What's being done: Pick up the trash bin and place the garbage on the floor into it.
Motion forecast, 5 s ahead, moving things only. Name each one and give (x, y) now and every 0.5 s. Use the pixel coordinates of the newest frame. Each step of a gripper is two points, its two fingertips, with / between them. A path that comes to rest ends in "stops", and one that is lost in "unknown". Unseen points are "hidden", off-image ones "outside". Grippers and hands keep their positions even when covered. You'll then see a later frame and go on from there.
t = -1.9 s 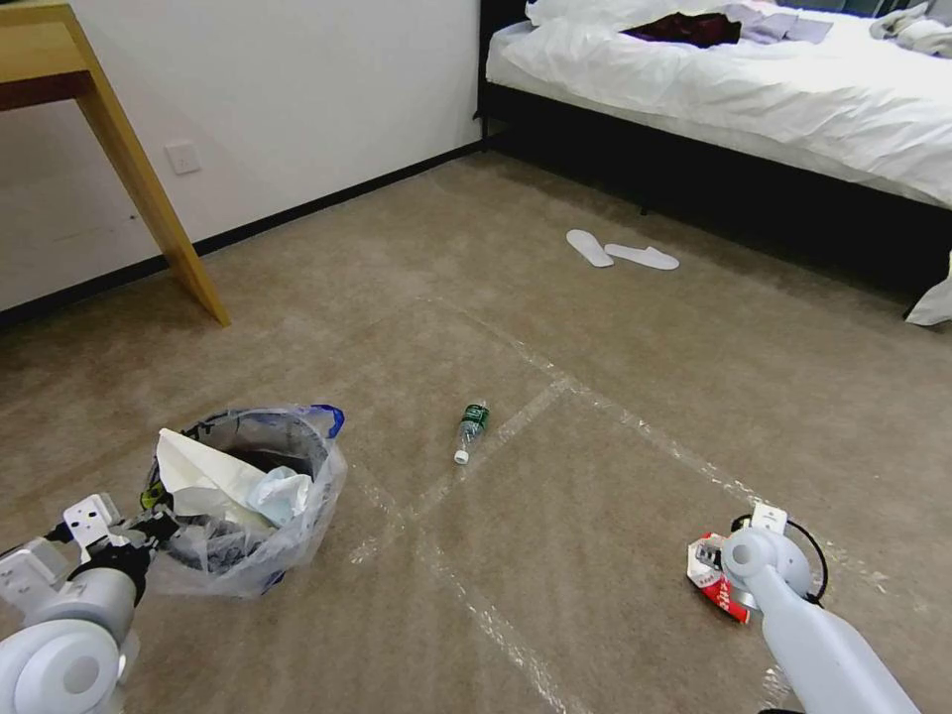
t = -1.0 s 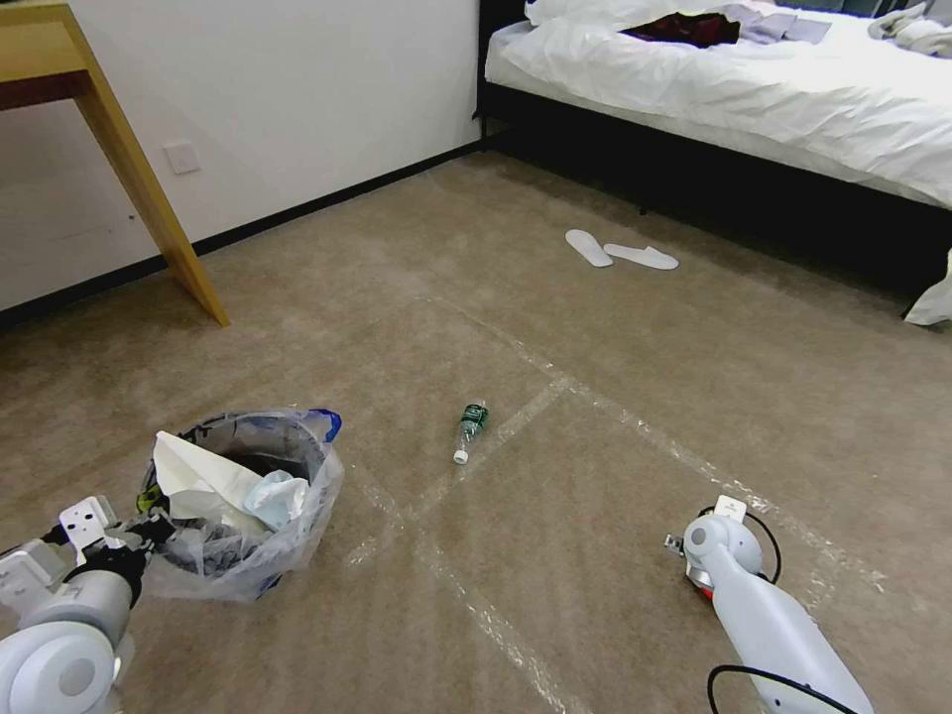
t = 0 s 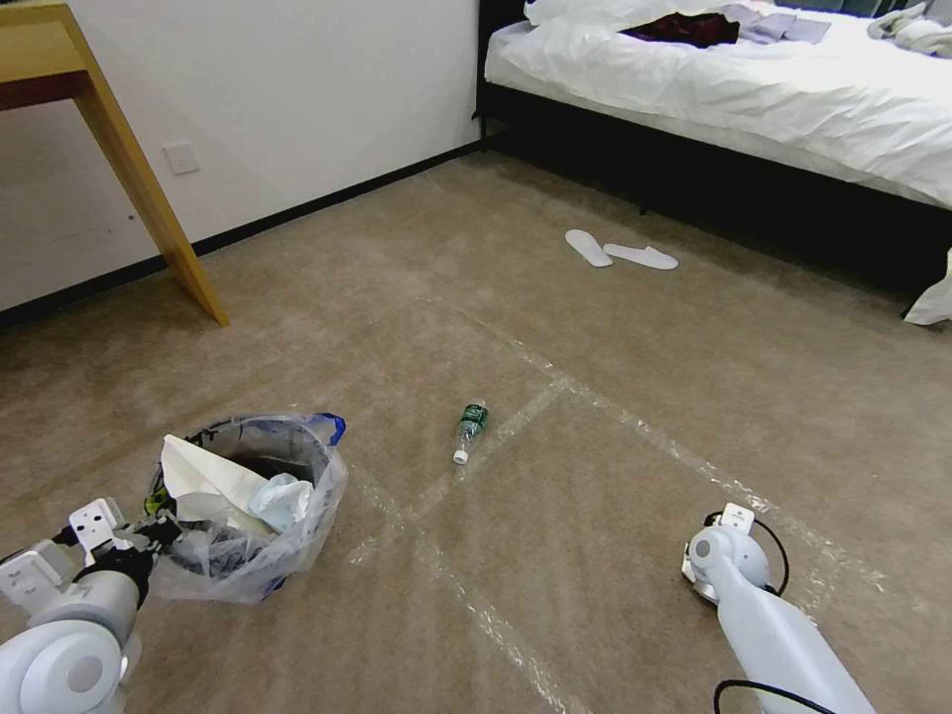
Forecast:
trash bin with plastic liner: (245, 507) (253, 505) (258, 502) (253, 497) (250, 491) (252, 487) (254, 486) (256, 486) (258, 487) (253, 489) (248, 490)
red and white paper container: (718, 573) (604, 375) (480, 241) (323, 357) (193, 457) (210, 478) (232, 474) (246, 475) (256, 480) (262, 485) (260, 486)
robot's left gripper: (172, 502)/(173, 501) (177, 500)/(178, 500) (186, 497)/(187, 496) (185, 490)/(185, 490) (184, 484)/(185, 484) (183, 482)/(183, 482) (183, 481)/(184, 480) (184, 481)/(185, 480) (187, 483)/(188, 483) (187, 485)/(188, 484) (174, 484)/(175, 484)
robot's right gripper: (714, 554)/(714, 554) (683, 375)/(683, 375) (444, 225)/(444, 225) (235, 401)/(235, 401) (207, 469)/(206, 469) (211, 487)/(210, 487) (244, 477)/(244, 477) (255, 477)/(254, 477) (257, 473)/(247, 485) (266, 431)/(222, 478) (439, 199)/(363, 217)

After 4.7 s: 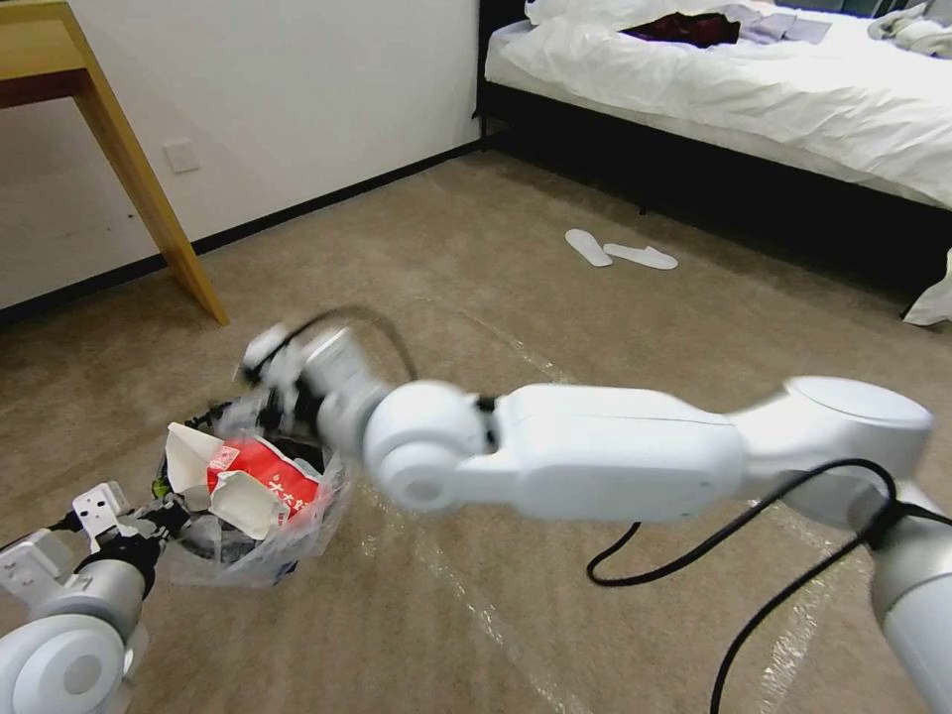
trash bin with plastic liner: (250, 489) (247, 491) (244, 492) (243, 492) (244, 493) (244, 494) (244, 494) (242, 495) (235, 499) (231, 501) (223, 504)
red and white paper container: (263, 486) (258, 486) (252, 486) (249, 486) (251, 487) (251, 488) (250, 488) (249, 489) (243, 494) (240, 497) (232, 500)
plastic bottle with green label: hidden hidden hidden (469, 441) (471, 464) (472, 482) (472, 507) (472, 527) stops
robot's left gripper: (184, 484)/(184, 484) (168, 486)/(168, 486) (163, 489)/(164, 489) (166, 491)/(167, 490) (169, 491)/(169, 491) (166, 493)/(167, 492) (171, 491)/(172, 491) (168, 492)/(168, 492) (157, 500)/(158, 500) (156, 504)/(156, 503) (148, 508)/(149, 508)
robot's right gripper: (279, 379)/(216, 430) (555, 170)/(482, 178) (832, 204)/(740, 203) (815, 253)/(728, 250) (803, 261)/(718, 258) (801, 267)/(717, 264) (798, 275)/(714, 273) (781, 274)/(699, 272) (633, 422)/(573, 409) (574, 501)/(516, 495) (516, 518)/(462, 517)

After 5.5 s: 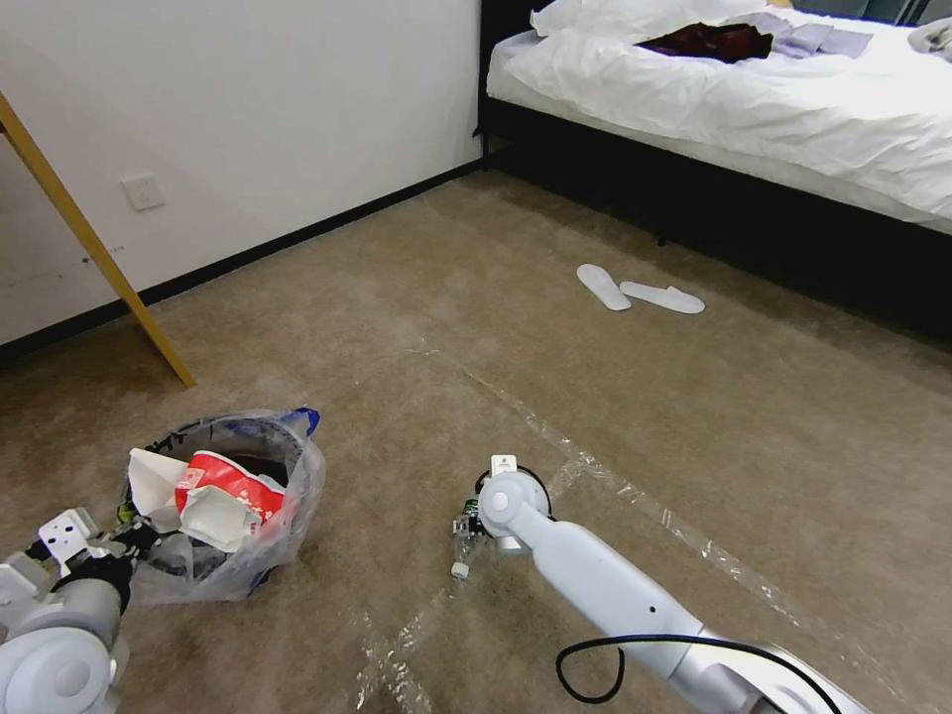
trash bin with plastic liner: (222, 506) (220, 506) (219, 507) (220, 507) (221, 505) (226, 504) (234, 502) stops
red and white paper container: (231, 501) (228, 501) (228, 501) (230, 501) (231, 500) (236, 499) (242, 496) stops
plastic bottle with green label: (473, 533) (474, 532) (476, 530) (479, 524) (487, 510) (478, 431) (398, 313) (285, 346) (233, 439) (215, 464) (222, 469)
robot's left gripper: (146, 510)/(147, 509) (144, 509)/(145, 509) (142, 509)/(143, 509) (146, 509)/(146, 509) (146, 508)/(147, 507) (151, 507)/(152, 507) (159, 505)/(160, 504) (159, 503)/(159, 502) (162, 500)/(163, 500) (167, 499)/(168, 498) (172, 498)/(173, 497)
robot's right gripper: (515, 527)/(464, 526) (509, 536)/(459, 534) (506, 536)/(460, 534) (490, 531)/(460, 531) (479, 527)/(469, 527) (500, 442)/(490, 442) (447, 327)/(436, 326) (333, 301)/(320, 304) (262, 406)/(249, 415) (236, 477)/(225, 490) (236, 476)/(225, 488)

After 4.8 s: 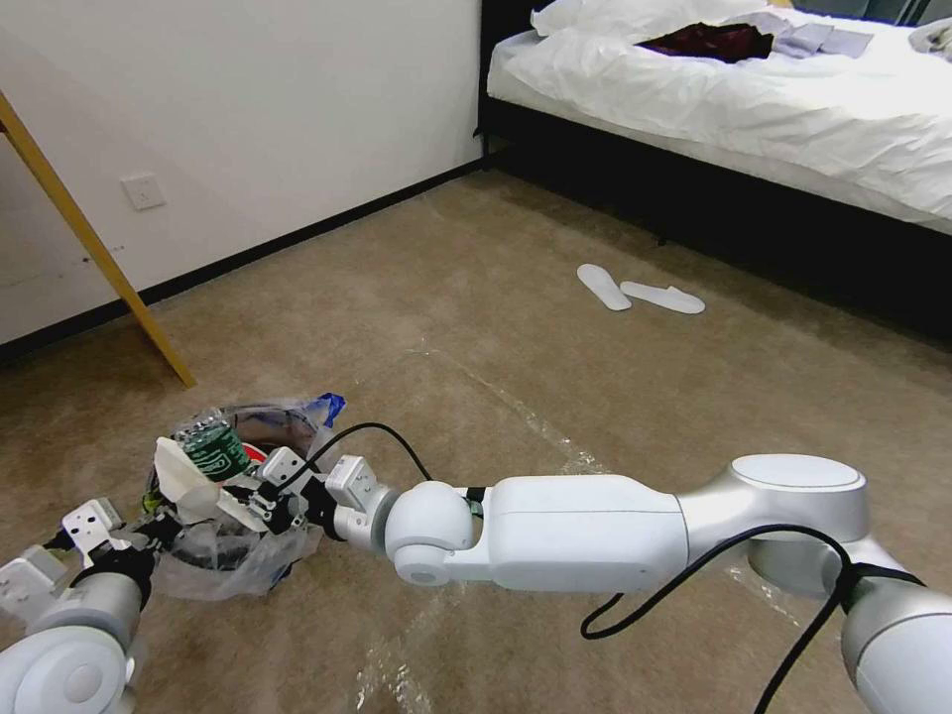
trash bin with plastic liner: (240, 498) (239, 498) (238, 498) (235, 498) (227, 497) stops
plastic bottle with green label: (222, 467) (223, 472) (224, 476) (220, 481) (210, 485) (204, 491) (205, 499) (209, 504) (213, 509) (216, 513) (220, 514)
robot's left gripper: (172, 499)/(172, 499) (172, 498)/(173, 498) (175, 500)/(175, 499) (172, 501)/(173, 501) (167, 500)/(167, 499) (156, 499)/(157, 499) (150, 500)/(151, 500) (149, 497)/(149, 497) stops
robot's right gripper: (225, 478)/(213, 491) (252, 466)/(230, 491) (265, 442)/(213, 501) (271, 422)/(213, 481) (336, 271)/(262, 302) (647, 140)/(582, 134) (937, 252)/(827, 244) (920, 326)/(816, 309) (886, 334)/(787, 319) (875, 337)/(777, 322) (868, 339)/(771, 325)

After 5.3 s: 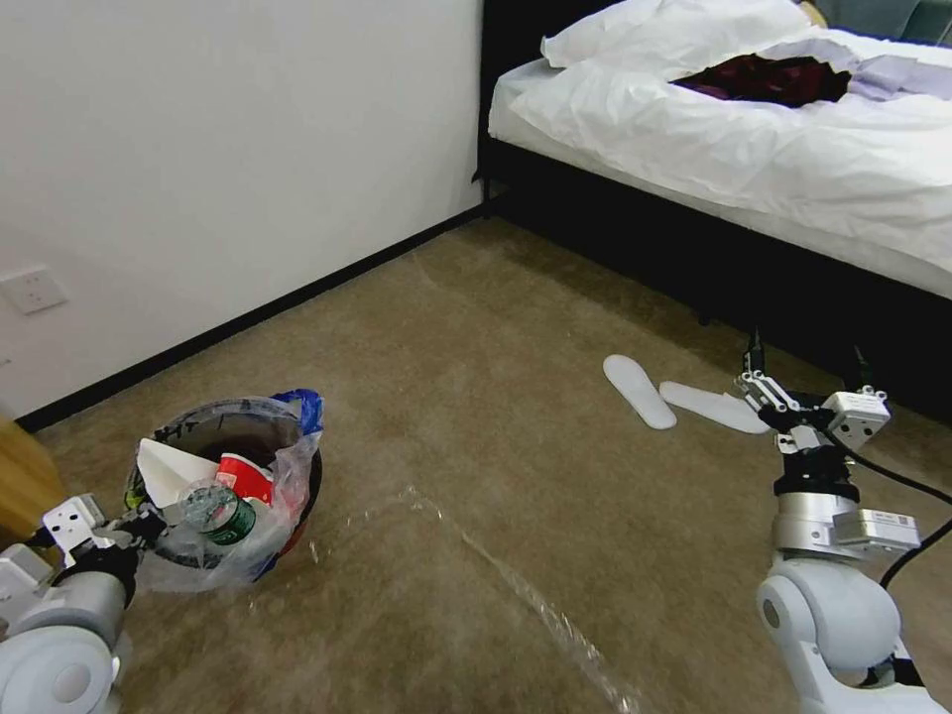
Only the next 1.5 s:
plastic bottle with green label: (222, 515) (234, 509) (250, 504) (252, 500)
robot's right gripper: (862, 341)/(766, 327) (855, 345)/(761, 331) (847, 348)/(754, 334) (838, 348)/(746, 335)

